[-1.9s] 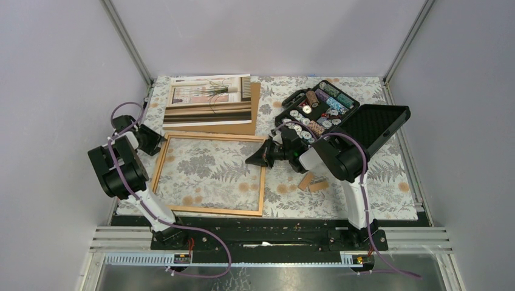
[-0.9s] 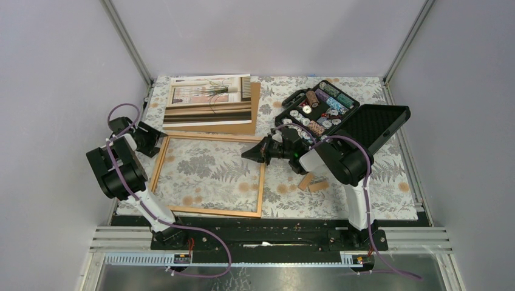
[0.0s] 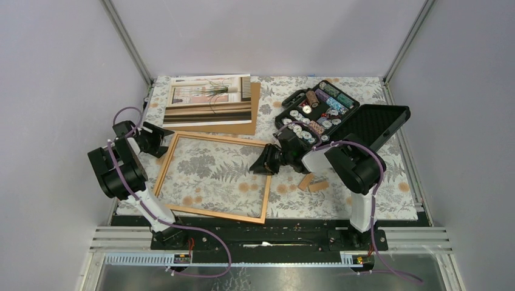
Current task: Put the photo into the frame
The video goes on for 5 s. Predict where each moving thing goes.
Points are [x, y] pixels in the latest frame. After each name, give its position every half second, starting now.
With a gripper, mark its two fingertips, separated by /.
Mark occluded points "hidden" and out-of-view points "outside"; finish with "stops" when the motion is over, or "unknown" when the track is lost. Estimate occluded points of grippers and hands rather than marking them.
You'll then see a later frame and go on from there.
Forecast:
robot's left gripper: [170, 146]/[173, 132] [171, 147]/[176, 130] [165, 136]/[178, 120] [167, 146]/[181, 130] [174, 154]/[188, 139] [188, 162]/[200, 147] [185, 160]/[193, 144] [180, 156]/[186, 141] [176, 161]/[185, 143] [184, 161]/[197, 146] [191, 161]/[203, 146]
robot's right gripper: [250, 169]/[253, 171] [249, 157]/[249, 157] [255, 149]/[255, 149] [261, 151]/[261, 151] [262, 150]/[262, 150] [263, 150]/[263, 150] [265, 155]/[265, 155] [264, 160]/[264, 160] [263, 169]/[263, 170] [278, 174]/[278, 174] [283, 175]/[283, 175]

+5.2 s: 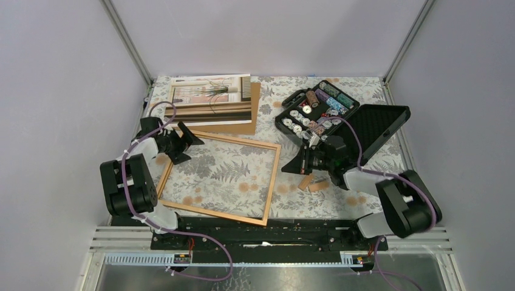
robot's left gripper: [191, 157]/[203, 142] [200, 143]/[207, 129] [202, 148]/[206, 135] [198, 147]/[200, 137] [192, 146]/[195, 135] [181, 153]/[185, 141] [176, 157]/[181, 145] [175, 158]/[180, 146] [174, 158]/[179, 145] [172, 158]/[178, 144] [171, 156]/[176, 142]
robot's right gripper: [282, 169]/[282, 169] [282, 163]/[282, 163] [281, 161]/[281, 161] [280, 161]/[280, 161] [272, 160]/[272, 160] [260, 165]/[260, 165] [256, 168]/[256, 168] stops

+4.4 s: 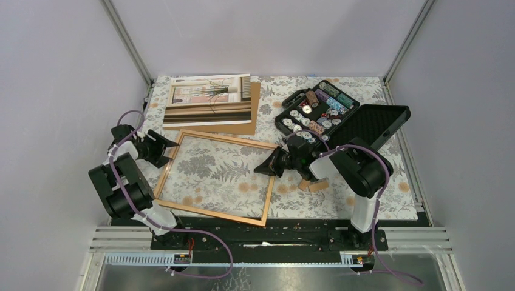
robot's left gripper: [172, 158]/[178, 144] [171, 156]/[176, 142] [170, 156]/[176, 142] [170, 157]/[176, 144] [169, 159]/[176, 144] [159, 155]/[168, 139] [162, 163]/[171, 146] stops
robot's right gripper: [255, 170]/[255, 170] [254, 169]/[254, 169] [254, 170]/[254, 170] [254, 170]/[254, 170] [256, 169]/[256, 169] [256, 170]/[256, 170] [252, 166]/[252, 166] [249, 161]/[250, 164] [249, 161]/[250, 163] [246, 153]/[246, 153] [246, 155]/[246, 155]

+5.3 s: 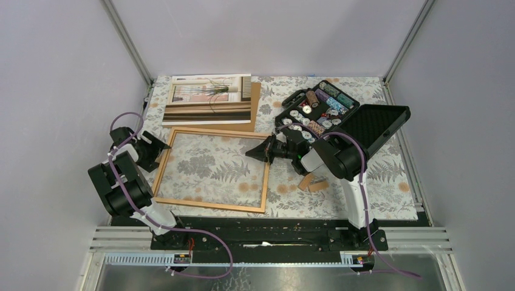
robot's left gripper: [162, 163]/[171, 147] [162, 162]/[171, 147] [162, 162]/[171, 147] [160, 158]/[173, 141] [170, 150]/[185, 136] [158, 145]/[177, 132] [162, 158]/[177, 149] [162, 158]/[171, 153] stops
robot's right gripper: [245, 154]/[245, 154] [244, 155]/[244, 155] [245, 157]/[247, 159] [245, 158]/[253, 164] [246, 157]/[257, 163] [246, 157]/[257, 163] [245, 157]/[255, 163] [244, 157]/[254, 163] [244, 157]/[254, 163] [245, 158]/[261, 164] [264, 148]/[284, 148]

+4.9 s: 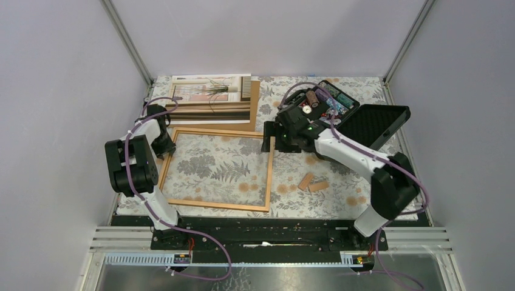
robot's left gripper: [164, 158]/[170, 156] [155, 150]/[172, 141] [176, 137]/[195, 126] [191, 135]/[209, 126] [204, 115]/[215, 100] [213, 104]/[223, 90] [215, 110]/[223, 95] stops
robot's right gripper: [262, 150]/[283, 151] [258, 162]/[277, 161] [258, 151]/[276, 152] [235, 107]/[249, 114] [242, 109]/[256, 116] [241, 110]/[253, 115] [241, 110]/[252, 115] [235, 113]/[246, 118] [239, 115]/[252, 120] [237, 114]/[249, 119] [232, 113]/[244, 118]

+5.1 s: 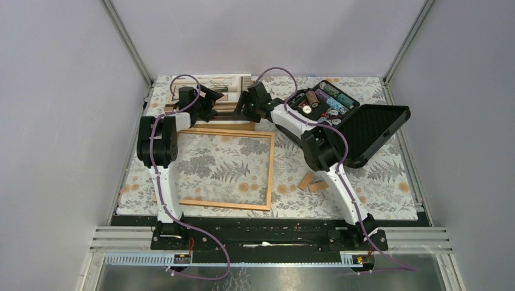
photo print with white back: [208, 100] [208, 100] [208, 99] [208, 98] [208, 98] [208, 98] [204, 93] [197, 83] [207, 147] [209, 171] [208, 191]
robot's left gripper: [216, 111]/[222, 95] [216, 111]/[222, 95] [216, 111]/[222, 95] [216, 111]/[222, 95] [214, 112]/[220, 96] [208, 115]/[218, 100] [207, 93]/[222, 80] [155, 79]/[171, 67] [99, 93]/[115, 83] [134, 93]/[151, 81] [146, 93]/[163, 81]
robot's right gripper: [234, 115]/[246, 119] [238, 118]/[249, 124] [240, 115]/[250, 123] [235, 109]/[245, 117] [230, 103]/[240, 110] [238, 107]/[242, 109] [244, 105]/[244, 105] [229, 96]/[229, 96] [238, 137]/[238, 137] [254, 171]/[253, 166] [265, 180]/[269, 155]

